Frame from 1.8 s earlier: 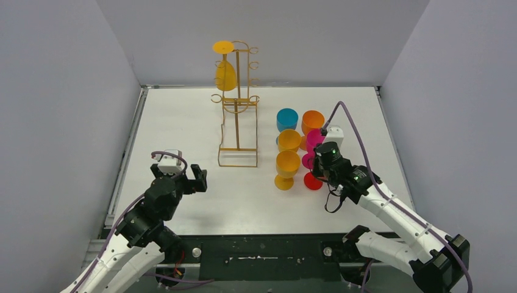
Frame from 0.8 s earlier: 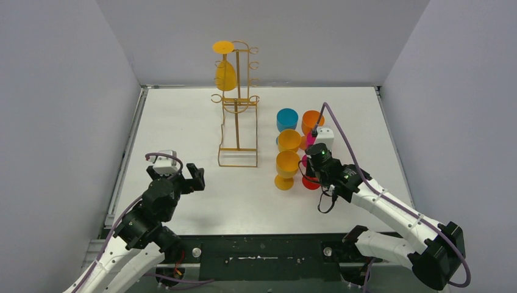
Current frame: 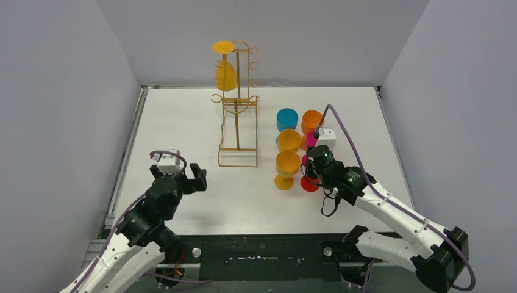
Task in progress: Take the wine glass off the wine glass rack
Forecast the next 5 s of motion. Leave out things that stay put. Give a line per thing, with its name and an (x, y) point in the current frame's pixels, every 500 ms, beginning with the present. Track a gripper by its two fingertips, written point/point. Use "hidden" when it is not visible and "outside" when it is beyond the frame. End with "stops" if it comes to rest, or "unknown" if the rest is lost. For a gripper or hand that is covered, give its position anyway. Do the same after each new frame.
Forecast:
robot's left gripper: (179, 170)/(205, 169) (181, 170)/(207, 170) (182, 170)/(207, 171) (186, 165)/(212, 166) (163, 149)/(186, 141) (169, 78)/(183, 68) (206, 49)/(218, 40) (208, 50)/(219, 42) (217, 49)/(221, 46) stops
robot's right gripper: (308, 165)/(313, 164) (306, 162)/(312, 162) (307, 161)/(312, 161) (310, 145)/(324, 147) (305, 147)/(323, 149) (302, 148)/(321, 149) (304, 148)/(323, 150) (302, 150)/(321, 152) (302, 151)/(321, 153) (300, 155)/(320, 157) (300, 156)/(319, 159)

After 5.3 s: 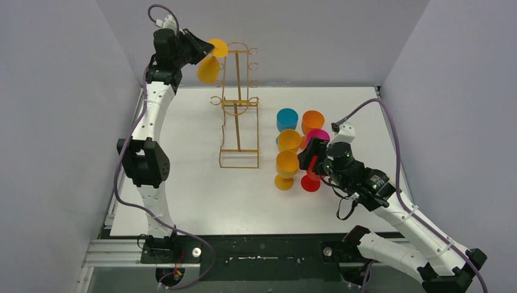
yellow wine glass: (212, 62) (200, 64) (186, 84) (183, 126) (206, 156) (222, 170) (229, 174) (231, 174) (235, 168) (238, 165) (238, 164)
robot's left gripper: (212, 47)/(213, 46) (204, 45)/(205, 44) (169, 58)/(170, 57) (181, 119)/(182, 119) (204, 153)/(204, 153) (224, 170)/(224, 170) (226, 168)/(226, 169) (227, 170)/(227, 170) (227, 170)/(228, 172) (233, 176)/(234, 178) (237, 176)/(238, 177)
robot's right gripper: (299, 156)/(319, 159) (300, 155)/(320, 159) (282, 152)/(299, 151) (246, 162)/(265, 153) (246, 159)/(261, 150) (243, 167)/(252, 160) (234, 174)/(237, 170) (237, 173)/(237, 172) (237, 172)/(238, 172) (245, 167)/(245, 166) (244, 167)/(244, 166)

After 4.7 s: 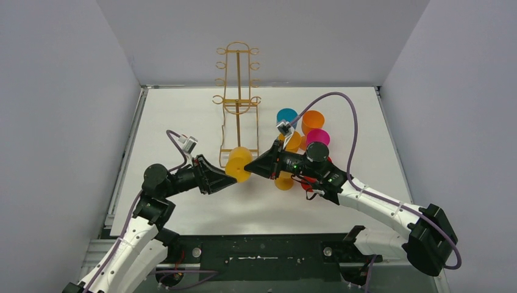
yellow wine glass: (239, 164) (237, 163) (235, 163) (236, 168) (246, 172) (254, 176) stops
robot's left gripper: (235, 176)/(236, 179) (237, 176)/(238, 176) (236, 182)/(236, 183) (232, 196)/(232, 197) (238, 200)/(237, 202) (241, 211)/(240, 212) (242, 210)/(241, 211) (239, 216)/(239, 217) (242, 204)/(239, 219) (242, 192)/(240, 217) (235, 177)/(241, 200)
robot's right gripper: (245, 166)/(245, 166) (243, 167)/(244, 166) (244, 171)/(249, 164) (258, 148)/(269, 141) (262, 147)/(266, 147) (262, 150)/(262, 150) (266, 159)/(265, 159) (263, 166)/(263, 166) (260, 166)/(260, 166) (260, 166)/(260, 166) (257, 170)/(258, 169)

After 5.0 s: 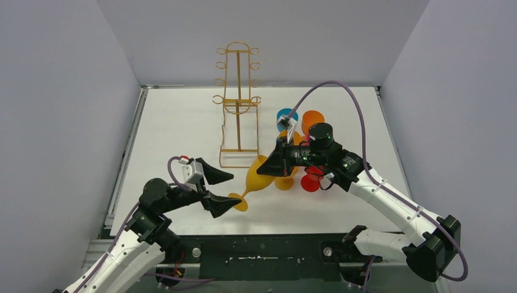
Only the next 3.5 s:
robot's left gripper: (234, 176)/(241, 198) (201, 167)/(223, 171) (179, 174)/(204, 169) (180, 175)/(204, 170) (180, 175)/(204, 169) (182, 174)/(206, 170) (184, 175)/(207, 171) (166, 142)/(191, 135)
robot's right gripper: (257, 171)/(258, 170) (258, 178)/(259, 177) (255, 186)/(257, 184) (254, 184)/(256, 182) (253, 182)/(257, 179) (245, 178)/(259, 166) (284, 138)/(312, 129) (321, 112)/(349, 115)

